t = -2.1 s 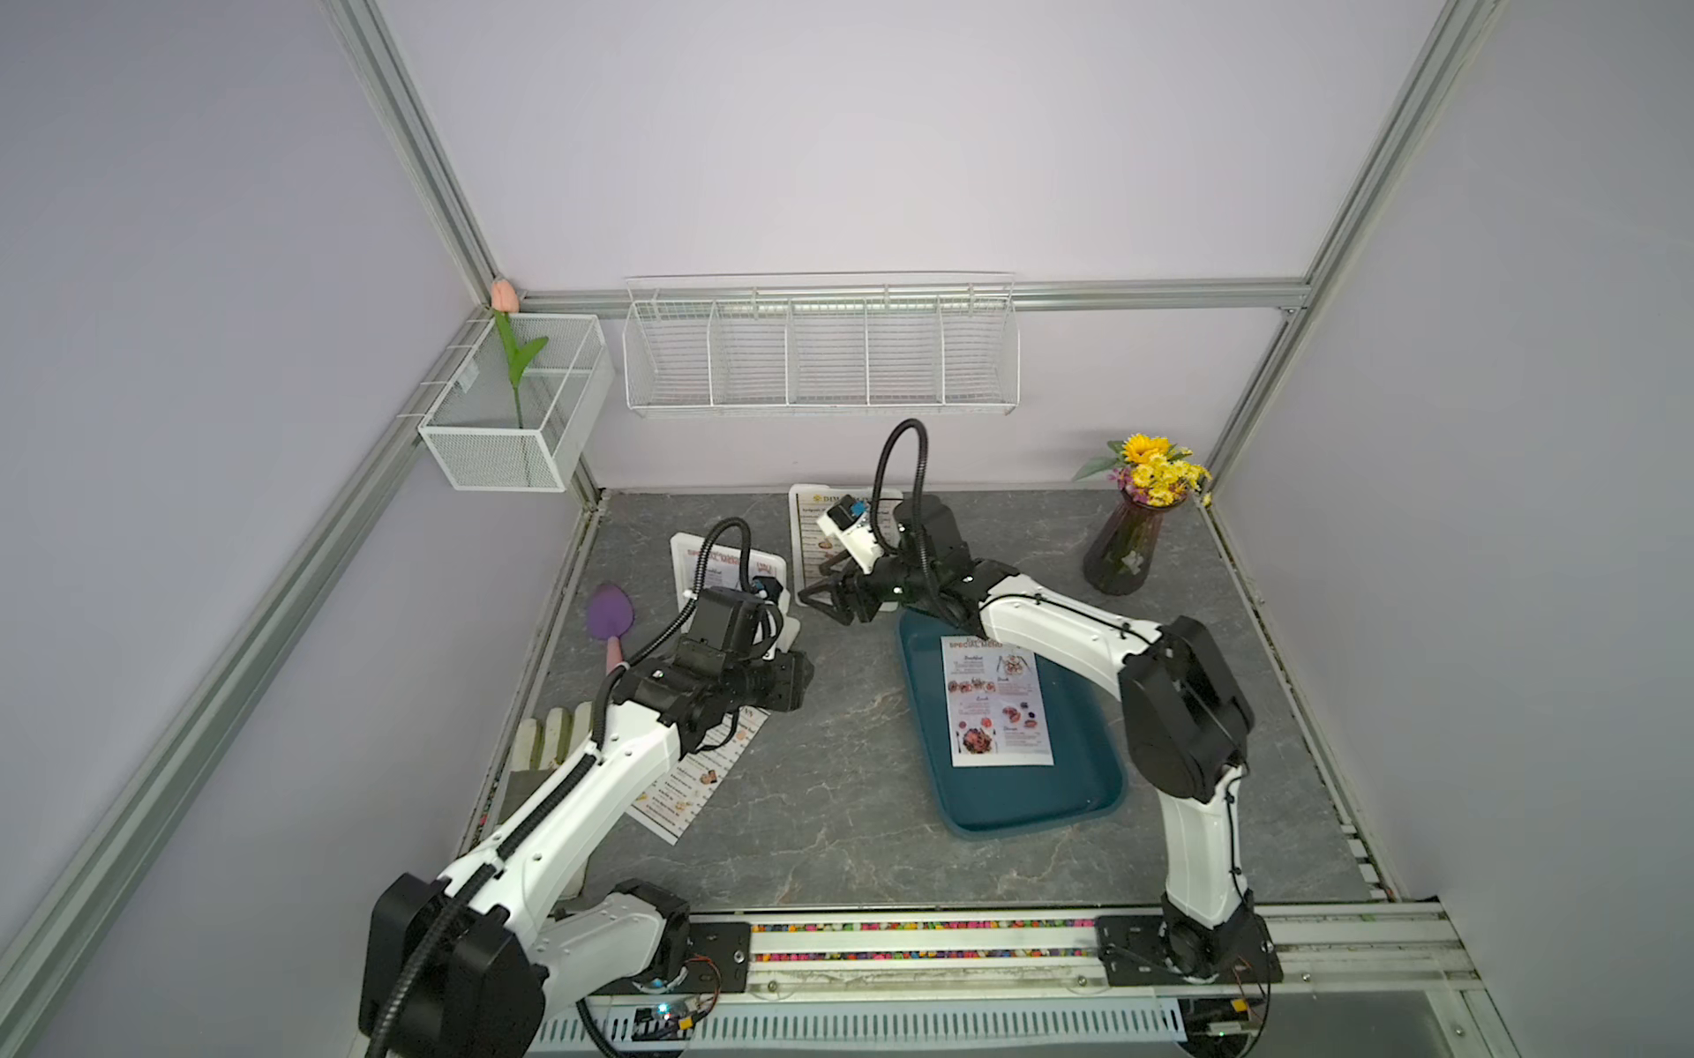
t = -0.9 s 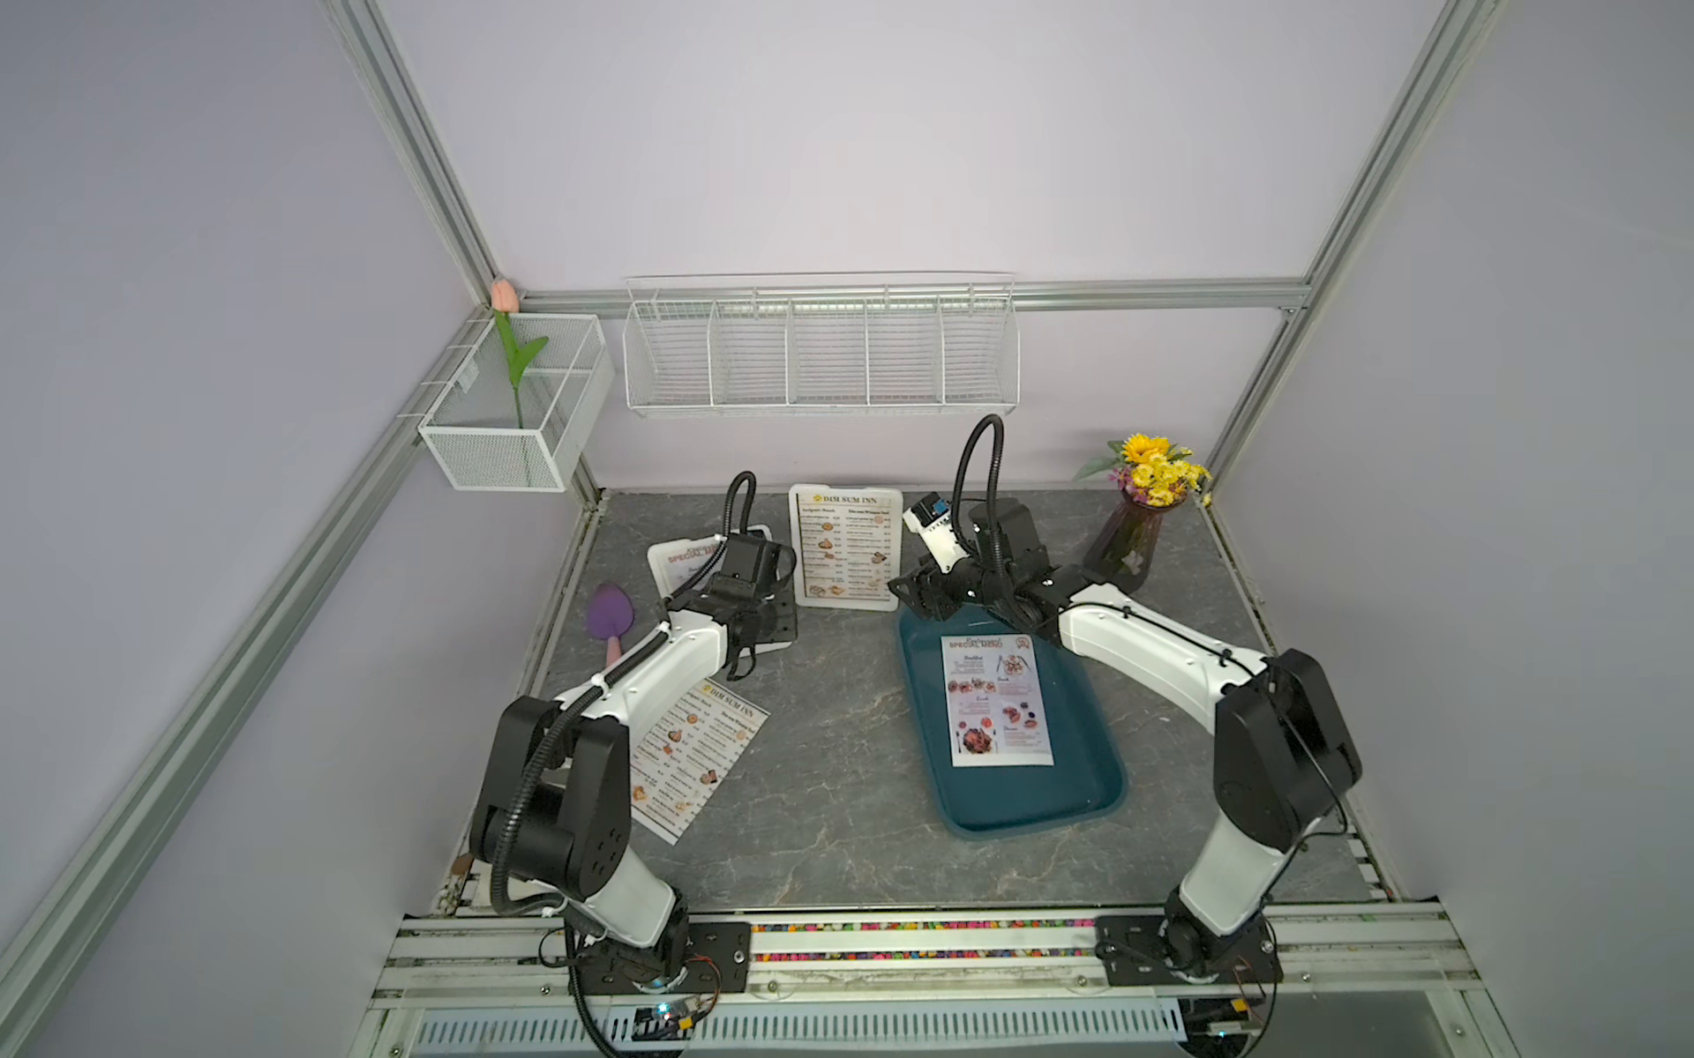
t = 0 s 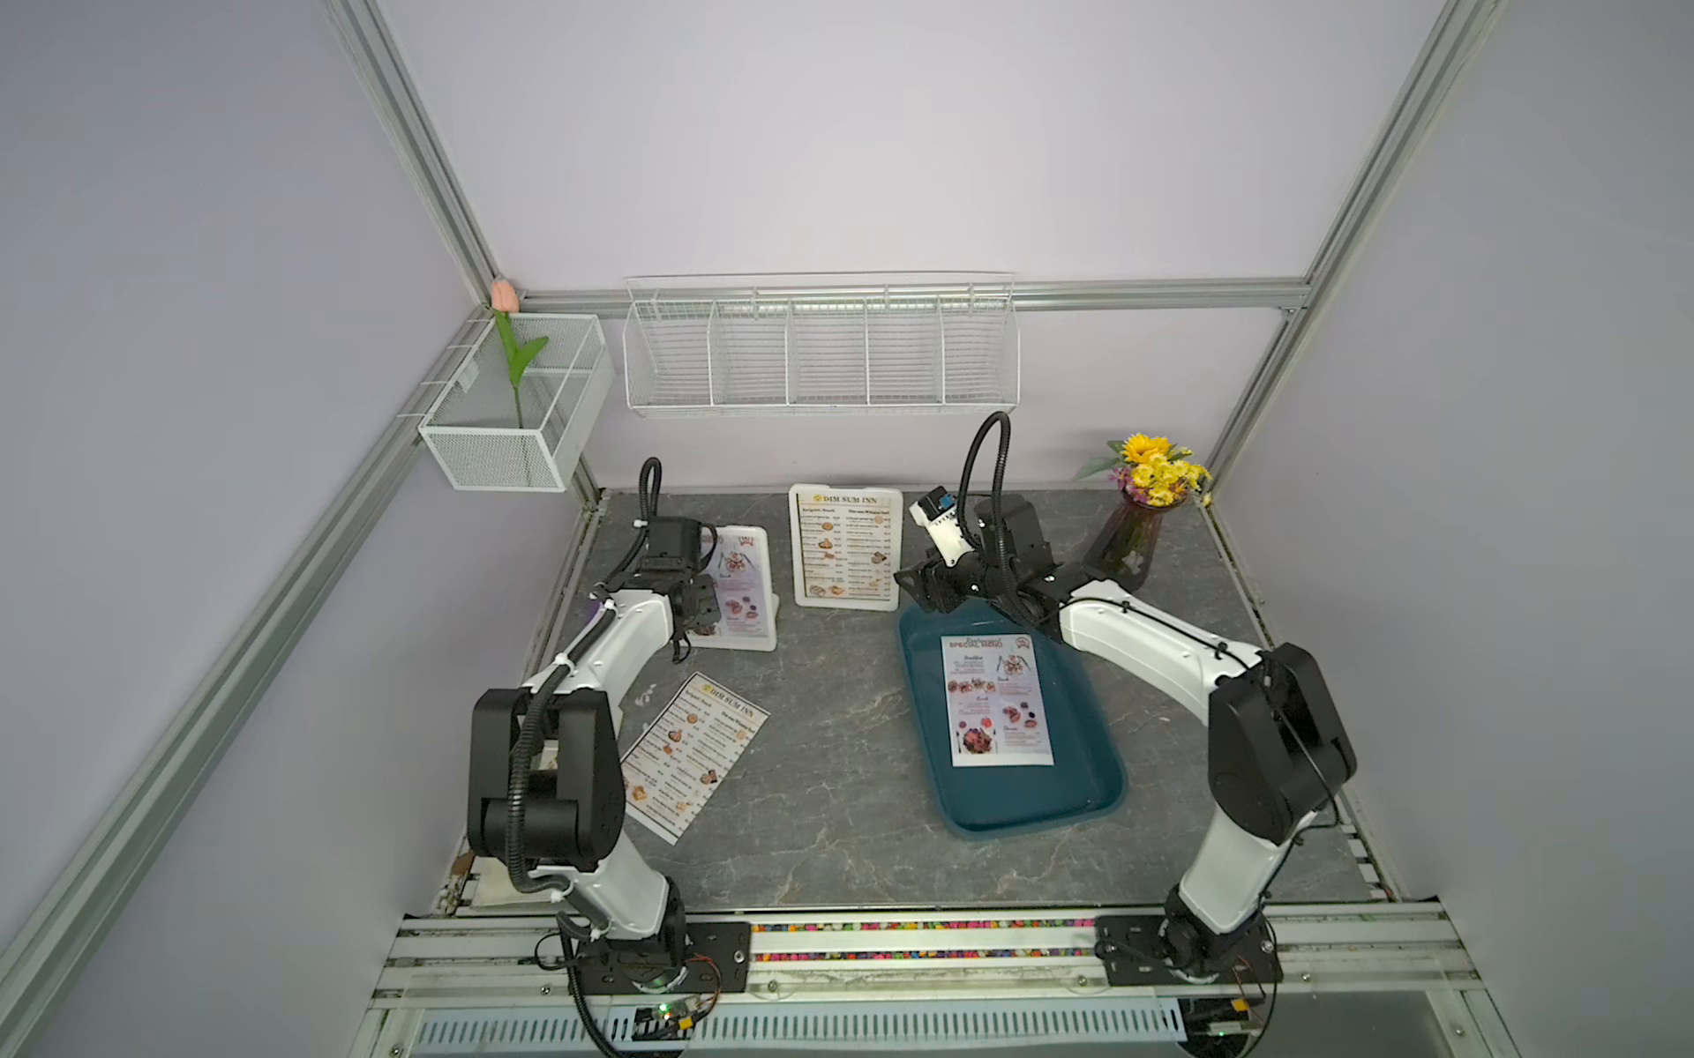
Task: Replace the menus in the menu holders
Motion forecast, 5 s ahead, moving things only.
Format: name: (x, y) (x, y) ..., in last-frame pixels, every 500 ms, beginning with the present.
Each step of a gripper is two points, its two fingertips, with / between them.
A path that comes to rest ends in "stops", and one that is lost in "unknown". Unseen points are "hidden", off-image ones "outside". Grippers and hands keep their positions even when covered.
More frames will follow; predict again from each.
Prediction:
left gripper: (704, 606)/(704, 630) (701, 592)/(701, 619) (720, 521)/(717, 537) (731, 529)/(729, 544) (736, 533)/(733, 549) (734, 533)/(732, 549) (727, 541)/(724, 567) (732, 609)/(730, 641) (749, 634)/(747, 664) (767, 606)/(766, 633) (762, 594)/(762, 621)
right gripper: (895, 577)/(918, 603) (897, 582)/(921, 606) (897, 579)/(921, 603) (894, 579)/(919, 603) (894, 579)/(918, 603) (891, 570)/(917, 595) (896, 557)/(921, 582) (889, 548)/(913, 572) stops

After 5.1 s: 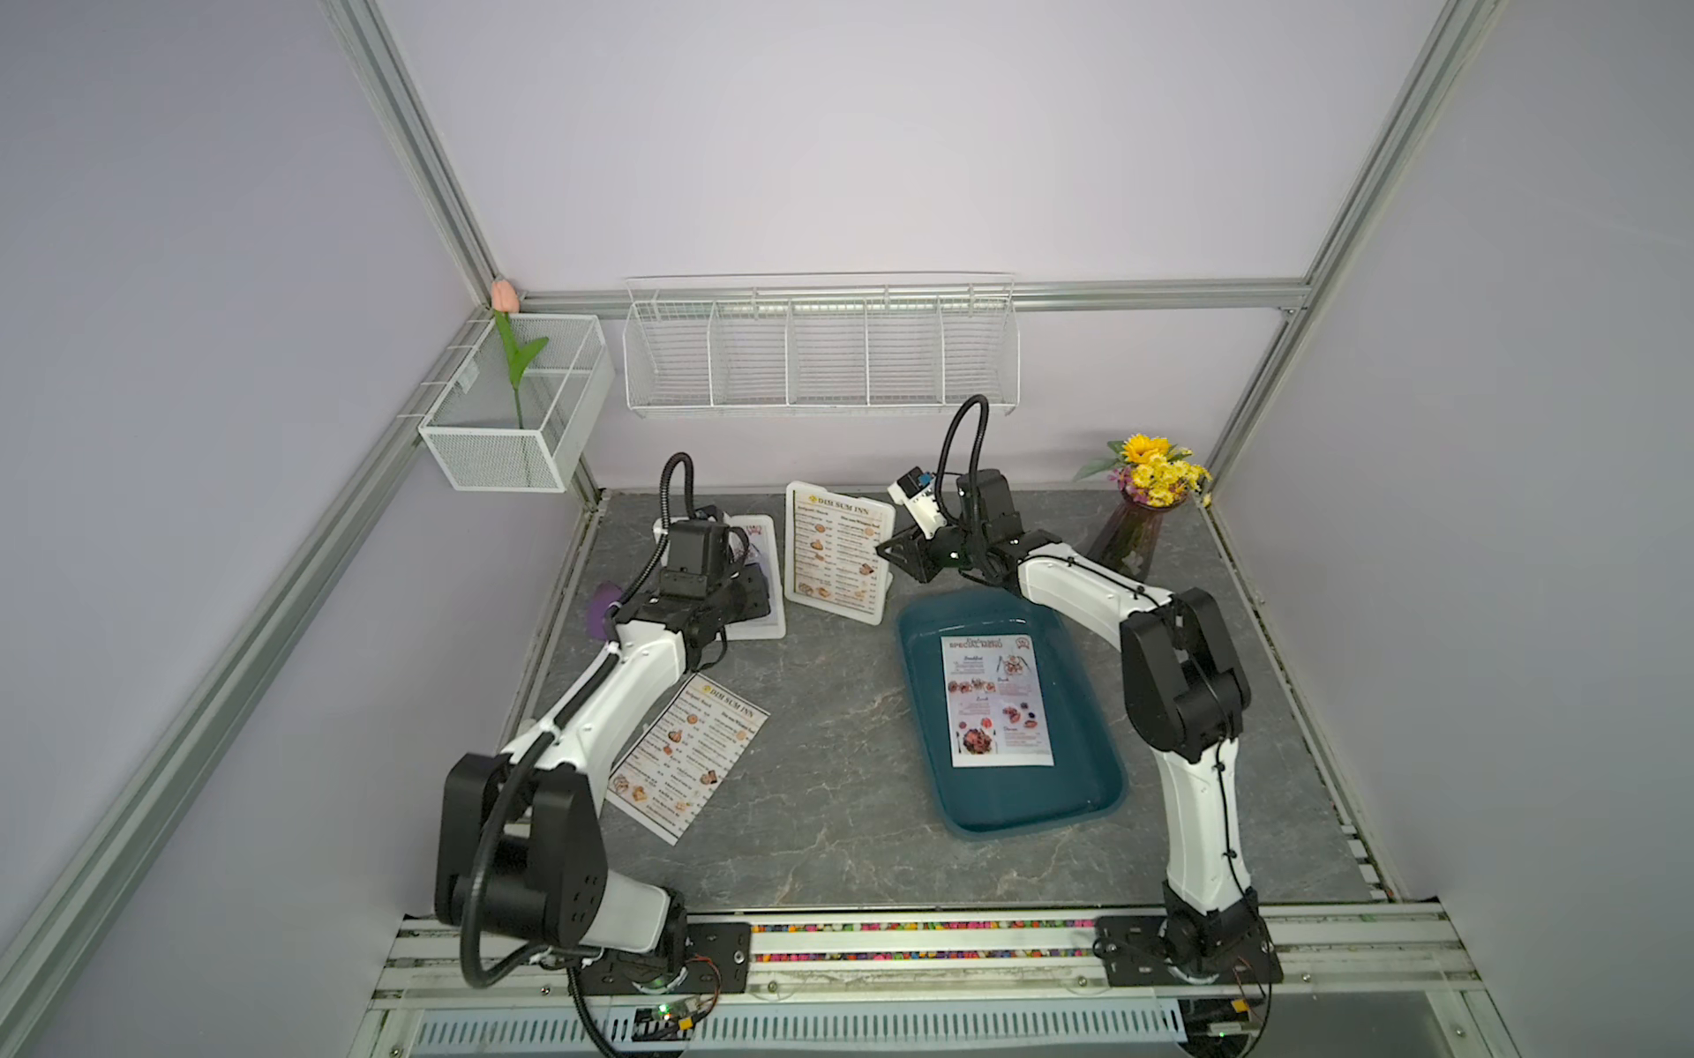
white menu holder: (839, 553) (844, 561) (847, 596) (849, 630) (852, 641) stops
orange and white menu sheet: (839, 553) (842, 561) (843, 596) (844, 630) (847, 639) stops
left gripper: (760, 592)/(760, 619) (736, 566)/(733, 595) (735, 566)/(732, 596) (733, 566)/(731, 598) (744, 594)/(741, 625) (757, 629)/(754, 658) (761, 643)/(758, 672) stops
right gripper: (876, 548)/(900, 569) (873, 571)/(892, 592) (872, 612)/(888, 638) (871, 653)/(885, 684) (865, 634)/(881, 663) (858, 601)/(878, 626) stops

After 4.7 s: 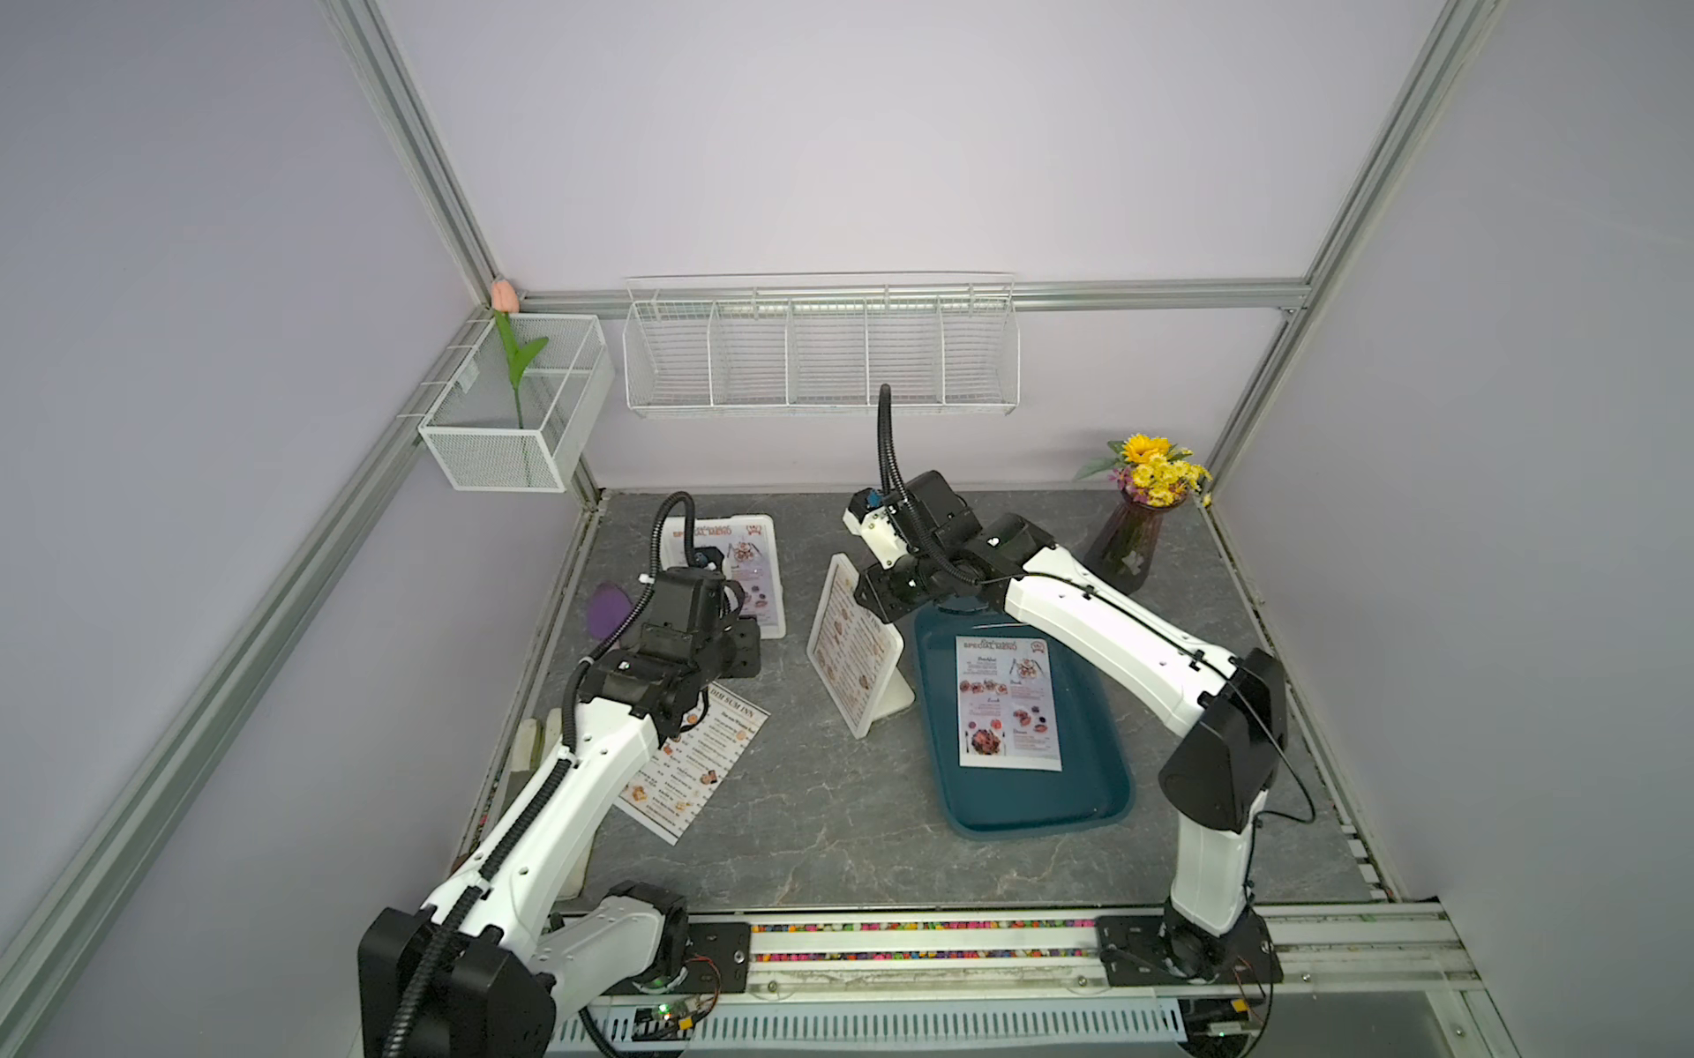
orange and white menu sheet: (852, 643) (852, 643) (852, 643) (852, 643) (852, 643) (852, 643) (850, 648) (850, 648) (852, 619) (858, 550) (749, 630)
left gripper: (754, 643)/(752, 672) (754, 643)/(752, 672) (754, 643)/(752, 672) (754, 643)/(752, 672) (754, 643)/(752, 672) (754, 643)/(752, 672) (754, 643)/(752, 672) (754, 643)/(752, 672) (752, 632)/(749, 661) (731, 587)/(728, 619) (664, 558)/(662, 587)
right gripper: (855, 595)/(876, 616) (855, 595)/(876, 616) (859, 591)/(876, 612) (856, 588)/(876, 609) (855, 591)/(875, 611) (855, 595)/(873, 614) (858, 598)/(873, 614) (855, 595)/(865, 606) (858, 561)/(865, 569) (852, 505)/(858, 513) (749, 606)/(754, 614)

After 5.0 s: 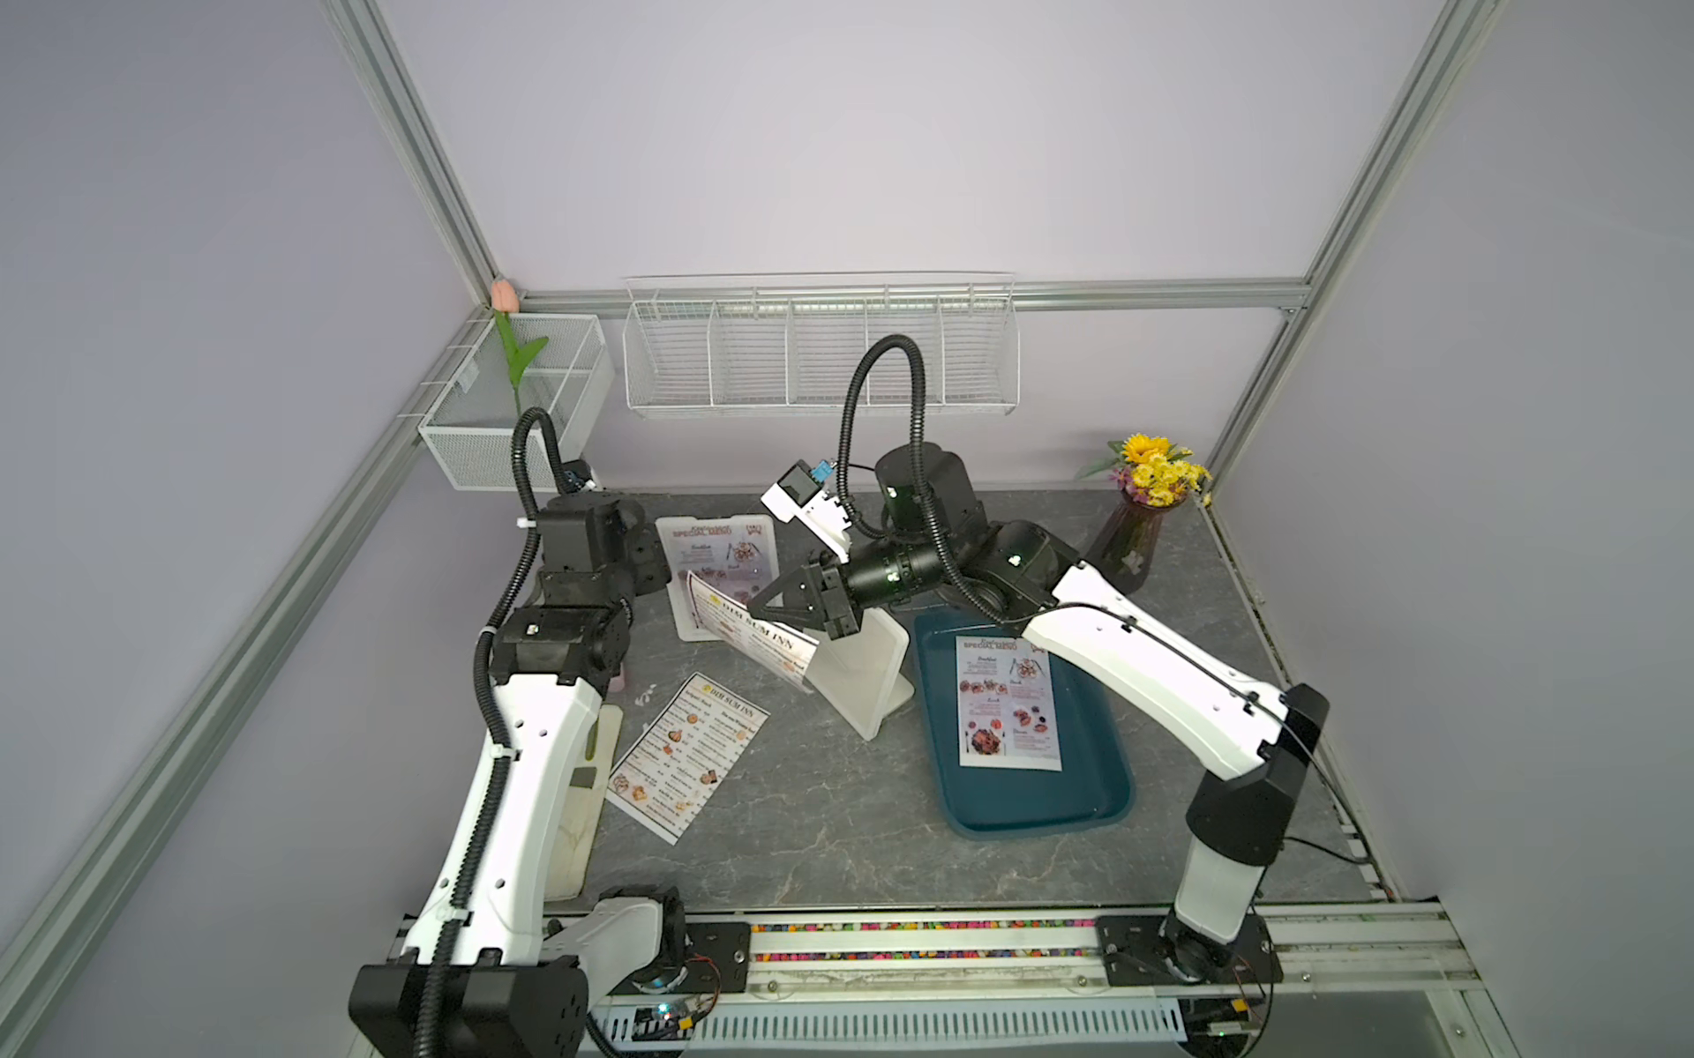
orange and white menu sheet: (749, 630) (701, 730) (715, 767) stops
pink menu sheet: (1006, 704) (1006, 704) (1006, 704) (1006, 704) (1006, 704) (1014, 703) (1044, 701) (1030, 704) (1013, 706) (1007, 706) (999, 708)
teal tray: (1019, 712) (1019, 712) (1019, 712) (1019, 712) (1019, 712) (1027, 711) (1059, 709) (1050, 712) (1034, 716) stops
left gripper: (664, 558)/(662, 587) (667, 558)/(664, 587) (675, 574)/(672, 603) (773, 647)/(766, 678) (872, 719)/(860, 752) (953, 775)/(938, 810) (971, 761)/(955, 797) (990, 739)/(974, 770) (985, 737)/(969, 766) (985, 747)/(969, 775) (987, 756)/(971, 782)
right gripper: (749, 606)/(754, 614) (717, 651)/(723, 659) (712, 677)/(741, 693) (818, 676)/(837, 697) (924, 675)/(932, 701) (1017, 673)/(1017, 703) (1049, 664)/(1049, 696) (1023, 657)/(1023, 686) (1014, 659)/(1014, 688) (1008, 660)/(1009, 688) (999, 663)/(1004, 690)

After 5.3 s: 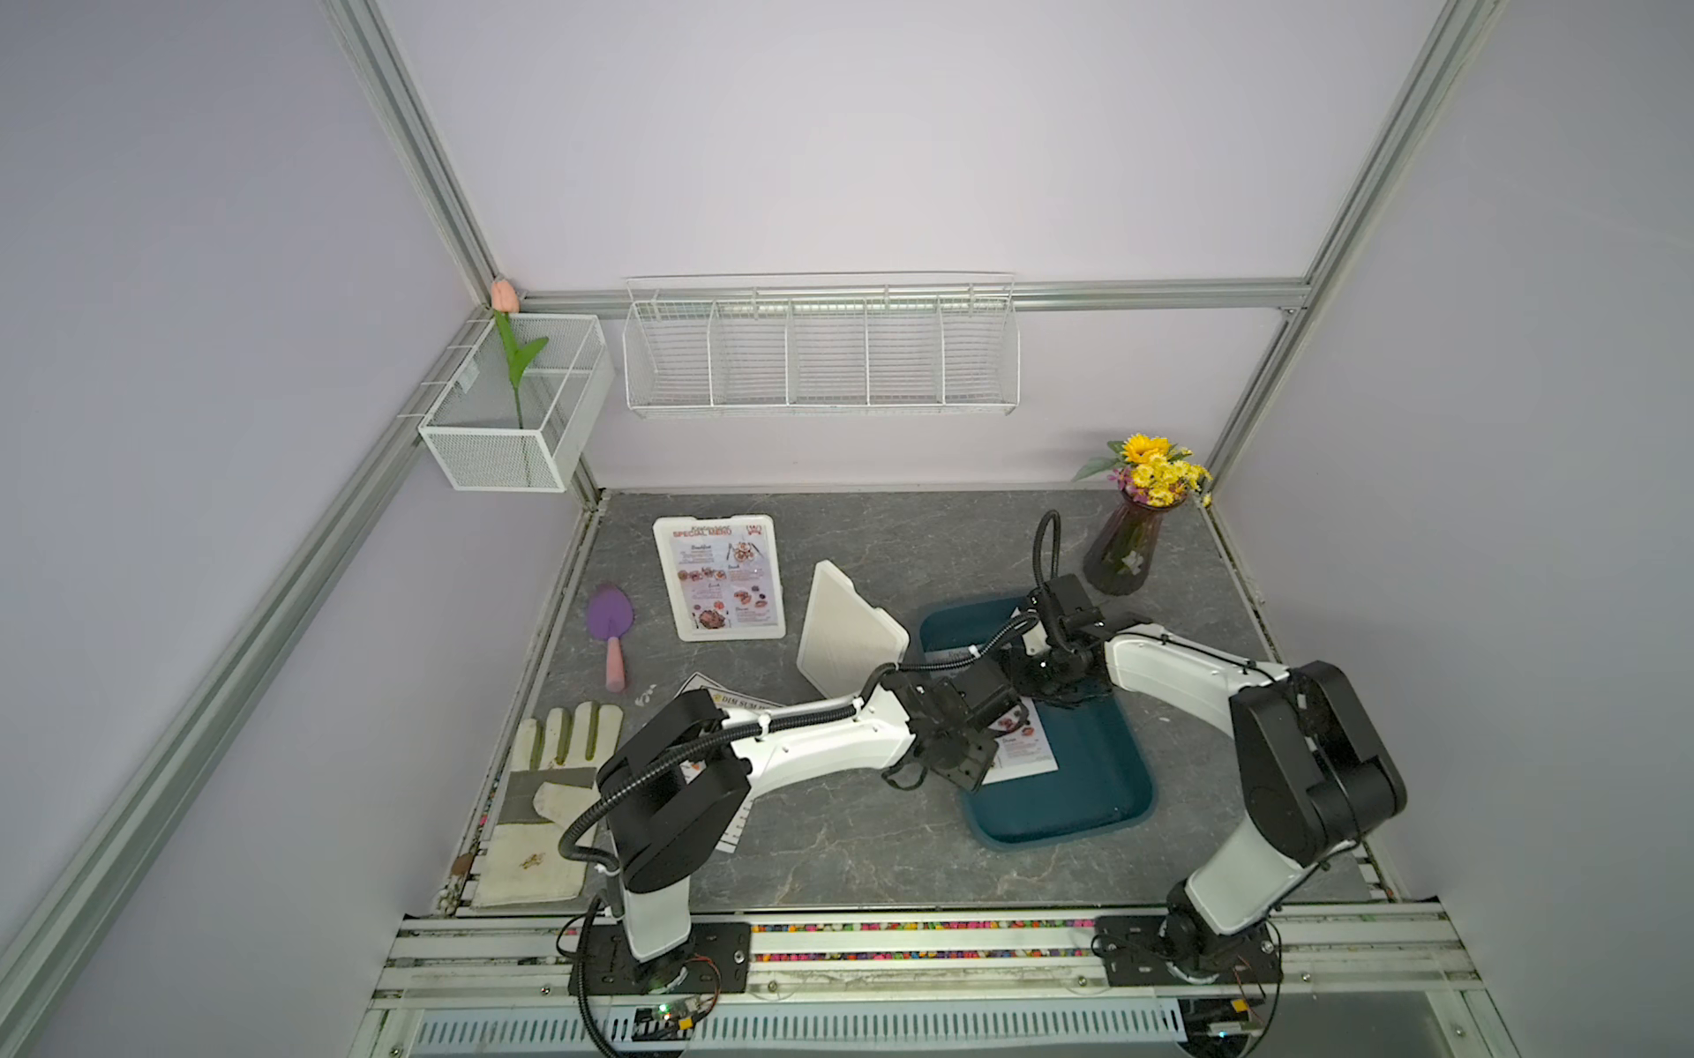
pink menu sheet: (993, 712) (985, 712) (973, 709) (973, 709) (978, 709) (981, 663) (983, 606) (988, 559) stops
left gripper: (990, 759)/(974, 786) (990, 754)/(974, 780) (980, 750)/(973, 766) (978, 746)/(973, 756) (984, 737)/(978, 748) (990, 693)/(984, 703) (996, 640)/(990, 649) (1000, 597)/(995, 605) (995, 592)/(989, 600) (972, 580)/(967, 587) (977, 581)/(971, 589)
right gripper: (993, 667)/(1000, 693) (987, 672)/(998, 698) (985, 674)/(998, 701) (986, 674)/(1000, 701) (991, 674)/(1005, 703) (1001, 644)/(1012, 673) (1011, 607)/(1020, 636) (1018, 573)/(1026, 603) (1020, 556)/(1025, 587) (1039, 549)/(1035, 569) (1020, 556)/(1023, 584)

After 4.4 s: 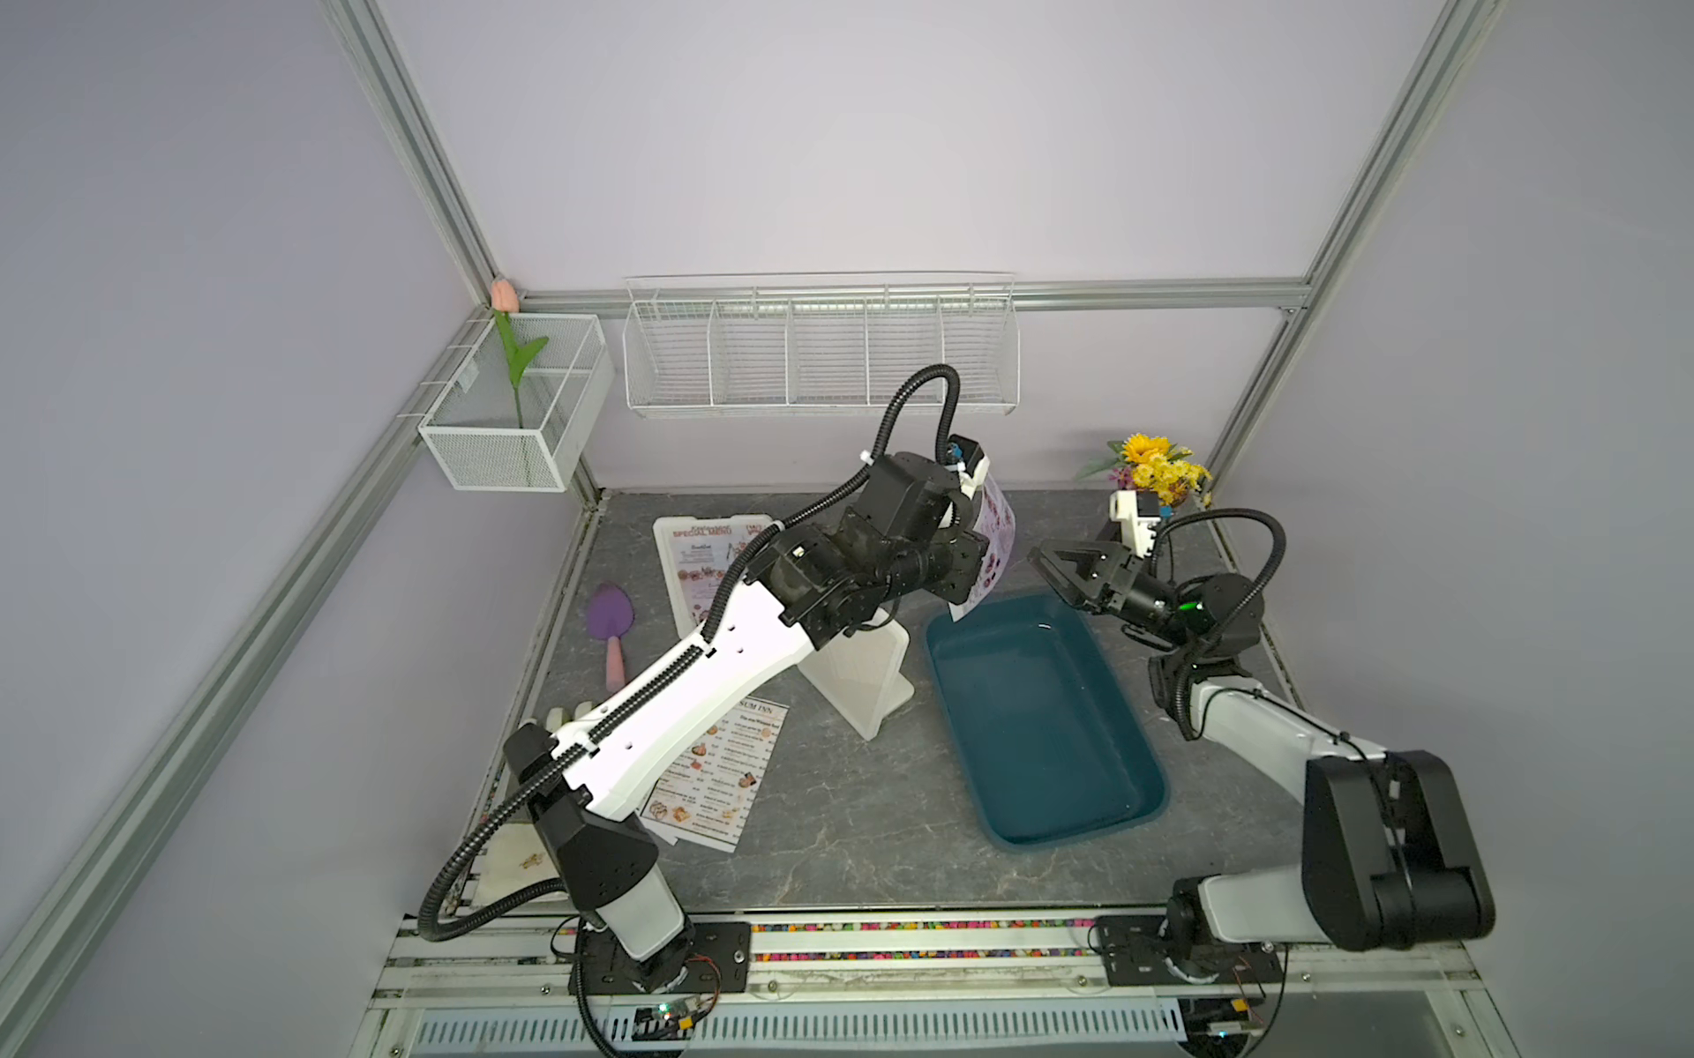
pink menu sheet: (982, 542) (985, 550) (994, 550) (1027, 524) (1028, 530) (1029, 537) (1031, 542) (1039, 540) (1042, 565) (1043, 596) (1003, 588)
left gripper: (971, 579)/(966, 587) (976, 581)/(971, 589) (980, 581)/(975, 589) (982, 577)/(977, 585) (978, 574)/(973, 582) (974, 571)/(969, 579) (972, 569)/(967, 577) (976, 571)/(971, 579) (965, 574)/(951, 609) (856, 606)/(844, 639) (846, 642)/(838, 672)
right gripper: (1043, 548)/(1038, 566) (1024, 555)/(1026, 581) (1010, 557)/(1017, 588) (1019, 540)/(1022, 563) (1028, 543)/(1031, 561) (1036, 547)/(1041, 560) (1043, 551)/(1049, 558) (1045, 555)/(1051, 560) (1057, 558)/(1060, 563) (1050, 581)/(1052, 586) (1005, 574)/(1007, 581)

